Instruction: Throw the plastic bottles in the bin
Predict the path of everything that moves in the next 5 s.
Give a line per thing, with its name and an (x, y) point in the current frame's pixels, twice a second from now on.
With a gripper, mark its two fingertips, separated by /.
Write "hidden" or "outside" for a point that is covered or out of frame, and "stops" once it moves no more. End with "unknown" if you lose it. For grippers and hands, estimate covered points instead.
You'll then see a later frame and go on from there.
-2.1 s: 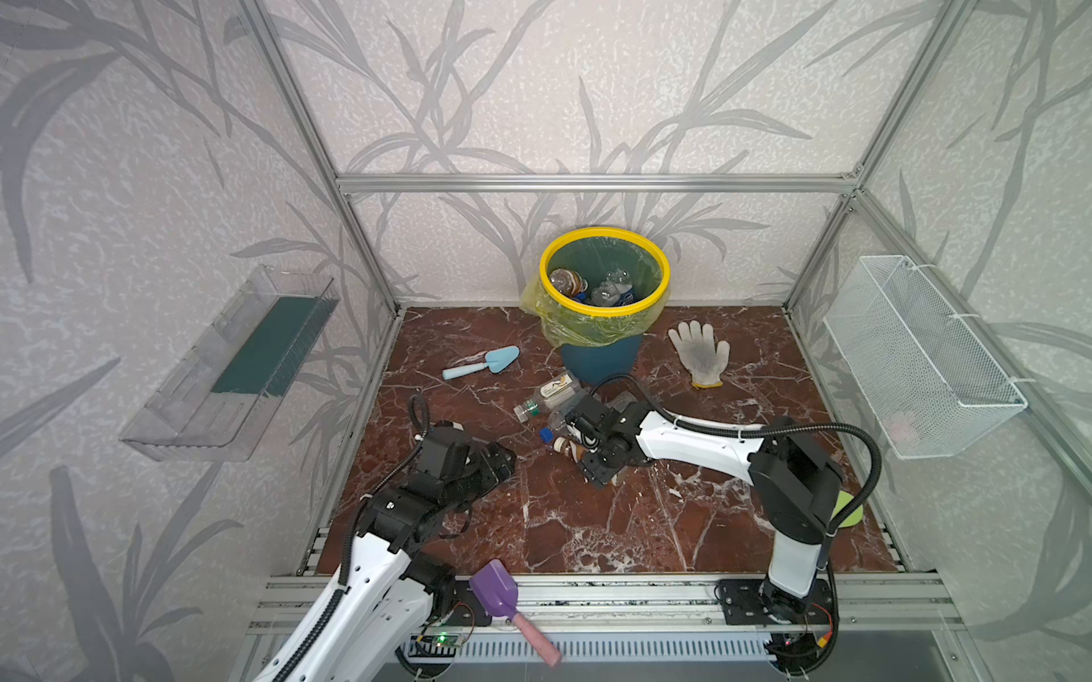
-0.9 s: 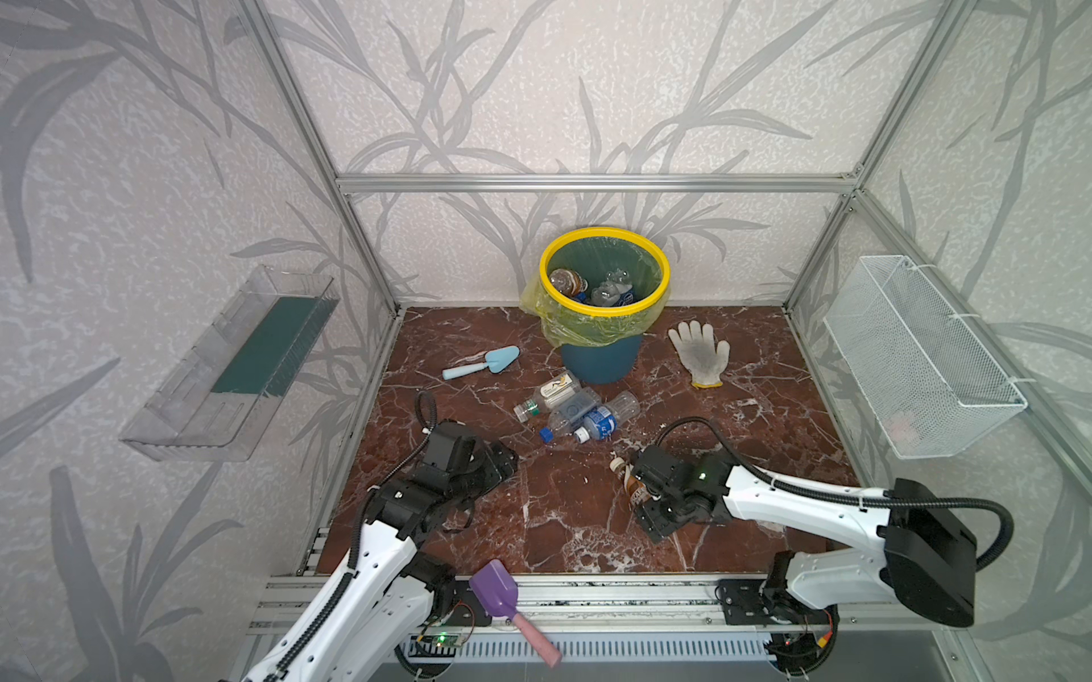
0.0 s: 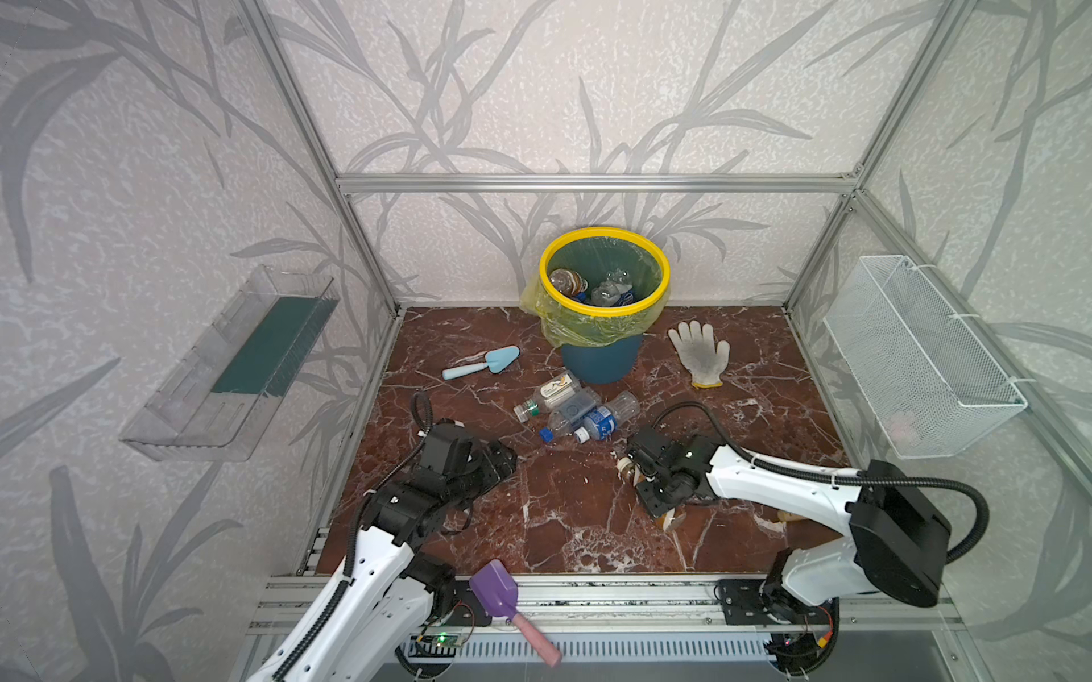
brown-label bottle: (648, 488) (664, 498) (630, 234) (620, 275) (618, 286) stops
blue-label bottle with white cap: (606, 418) (606, 418) (606, 418) (606, 418) (606, 418) (606, 418) (606, 418) (607, 421) (609, 421) (611, 424) (608, 440)
robot's left gripper: (484, 478)/(515, 454) (486, 479)/(517, 454) (487, 453)/(518, 430) (484, 461)/(515, 437) (492, 460)/(525, 441) (552, 434)/(590, 437) (597, 415)/(628, 434) (604, 411)/(631, 432) (603, 407)/(629, 429) (606, 409)/(630, 431) (604, 426)/(621, 441)
robot's right gripper: (644, 505)/(665, 492) (658, 513)/(679, 505) (630, 227)/(676, 231) (646, 370)/(695, 355) (683, 467)/(724, 466) (685, 467)/(721, 473) (707, 465)/(743, 475) stops

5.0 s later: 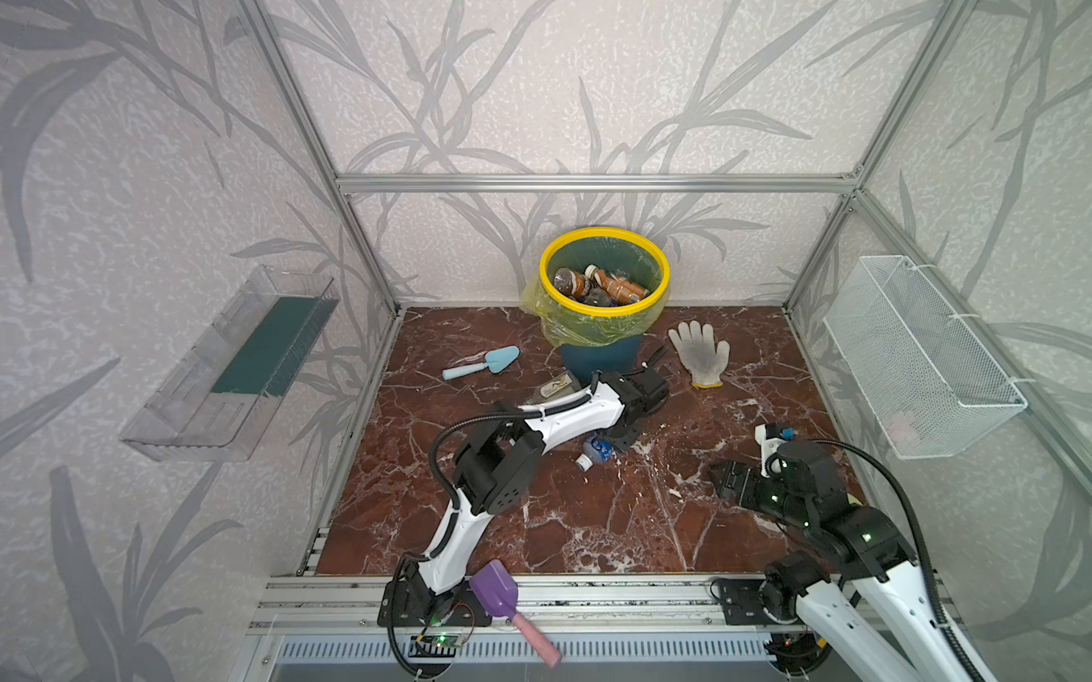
blue-label bottle with white cap: (607, 442) (593, 485) (584, 503) (579, 521) (570, 526) (565, 527) (560, 529) (546, 527) (590, 286) (595, 283) (616, 290)
robot's left gripper: (603, 429)/(620, 443) (586, 473)/(605, 485) (572, 490)/(597, 498) (567, 505)/(597, 509) (548, 520)/(586, 526) (546, 518)/(584, 522) (543, 524)/(571, 527) (528, 520)/(555, 522) (564, 268)/(608, 262) (454, 313)/(506, 307) (466, 432)/(510, 421)
robot's right gripper: (707, 470)/(742, 480) (702, 467)/(735, 477) (700, 465)/(732, 476) (697, 463)/(728, 475) (697, 462)/(727, 473) (695, 463)/(726, 474) (696, 464)/(726, 475) (694, 465)/(723, 476) (694, 462)/(723, 473) (695, 462)/(725, 475) (686, 455)/(712, 470)

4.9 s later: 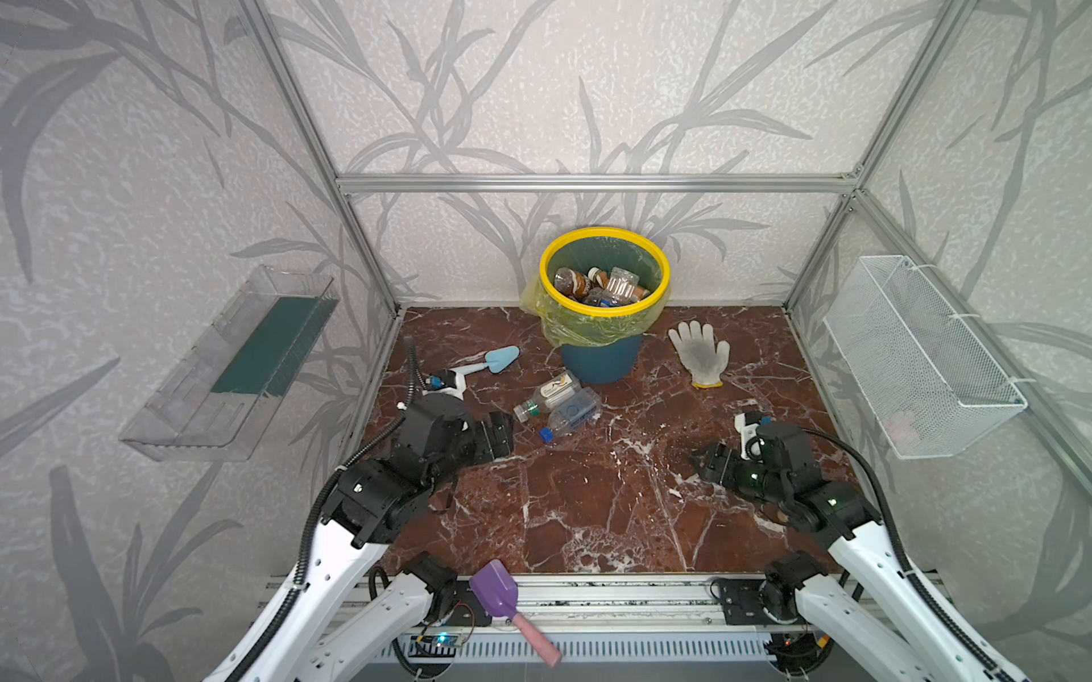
clear bottle with blue cap: (572, 414) (572, 414) (572, 414) (572, 414) (572, 414) (572, 414) (599, 430) (640, 474) (683, 510) (689, 511) (688, 502)
robot's left gripper: (467, 428)/(512, 418) (472, 440)/(514, 426) (471, 451)/(511, 436) (468, 455)/(507, 438) (467, 458)/(506, 441) (465, 460)/(504, 443) (465, 460)/(504, 443) (467, 460)/(506, 442) (473, 457)/(512, 440) stops
robot's right gripper: (688, 457)/(716, 471) (663, 446)/(687, 465) (607, 419)/(631, 440) (574, 401)/(600, 424) (565, 398)/(591, 420) (567, 398)/(593, 419) (590, 411)/(611, 425) (629, 459)/(655, 467) (668, 502)/(705, 502) stops

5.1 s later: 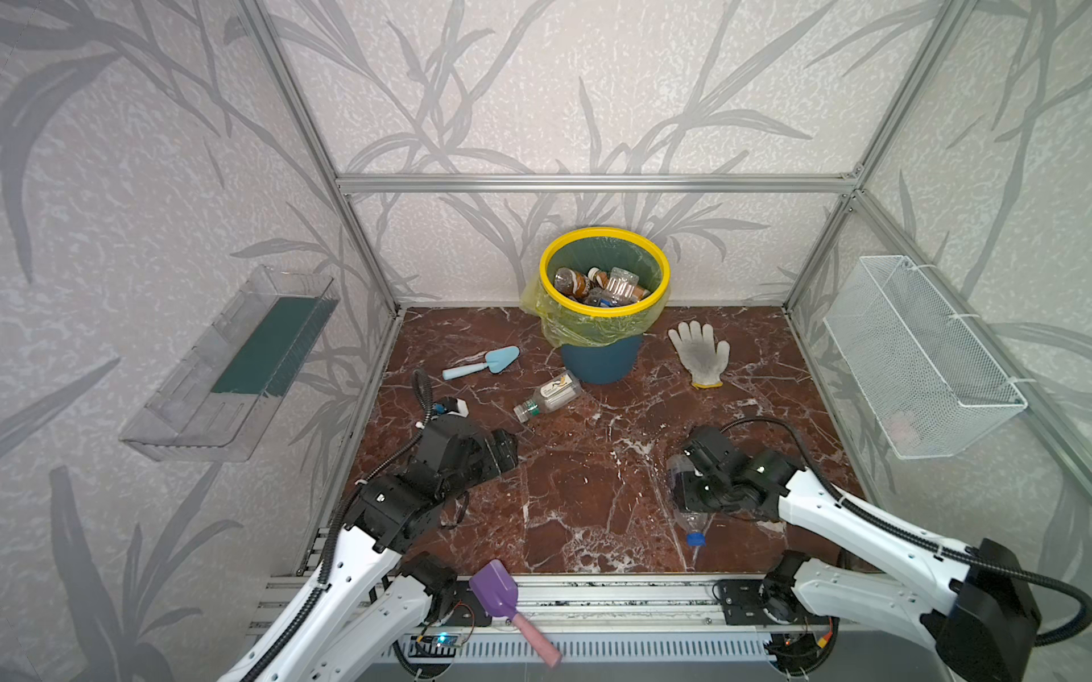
clear bottle with blue cap: (688, 500) (604, 266) (590, 275) stops
robot's left gripper: (477, 456)/(516, 439) (478, 444)/(517, 426) (470, 446)/(510, 428) (482, 432)/(522, 416) (499, 396)/(538, 386) (517, 397)/(551, 389) (523, 399)/(557, 392) (530, 397)/(563, 391) (530, 420)/(559, 415) (527, 400)/(562, 393) (532, 400)/(555, 395)
robot's right gripper: (674, 495)/(699, 496) (606, 246)/(646, 254) (701, 344)/(744, 353) (676, 448)/(711, 457) (663, 468)/(697, 476) (662, 473)/(695, 482) stops

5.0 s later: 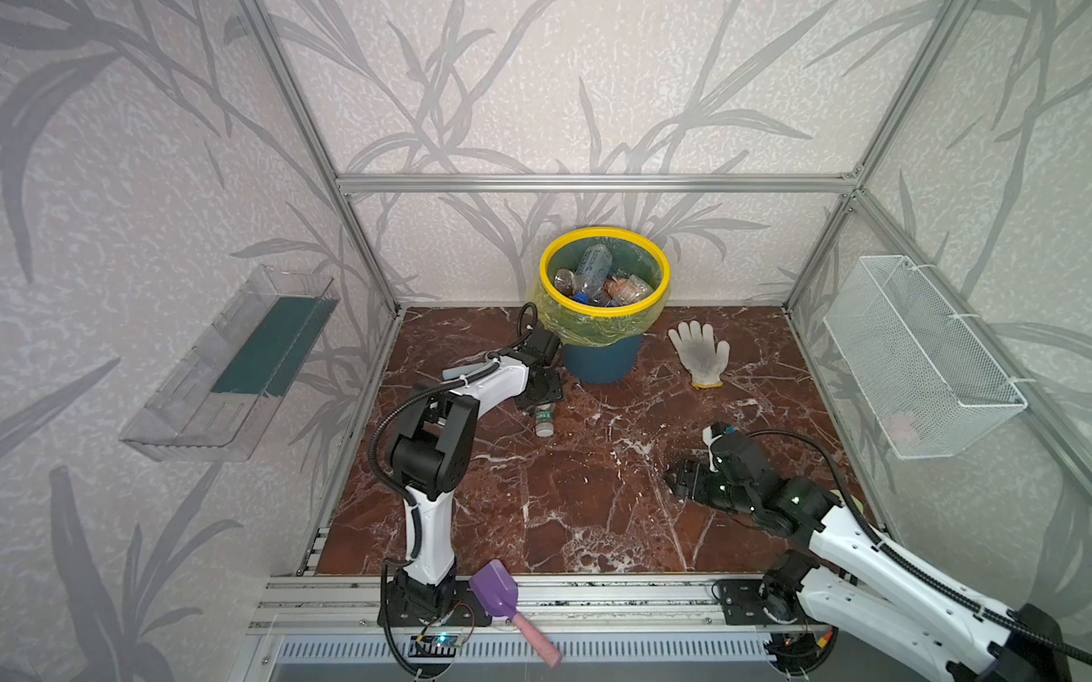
clear bottle with green neck label: (544, 402) (541, 463) (539, 507) (541, 520) (539, 517) (542, 491) (575, 205) (575, 260) (575, 275) stops
robot's left gripper: (532, 400)/(556, 395) (526, 440)/(547, 437) (525, 501)/(560, 503) (521, 497)/(557, 499) (526, 496)/(553, 496) (530, 475)/(554, 474) (543, 178)/(589, 157) (495, 323)/(545, 315) (448, 400)/(493, 382) (399, 434)/(443, 407) (384, 455)/(427, 427)
robot's right gripper: (665, 475)/(696, 486) (662, 476)/(694, 486) (657, 474)/(689, 483) (656, 472)/(688, 481) (657, 473)/(688, 481) (655, 474)/(686, 482) (668, 467)/(699, 476) (674, 474)/(706, 484) (680, 444)/(711, 455) (717, 420)/(760, 423) (723, 415)/(765, 419)

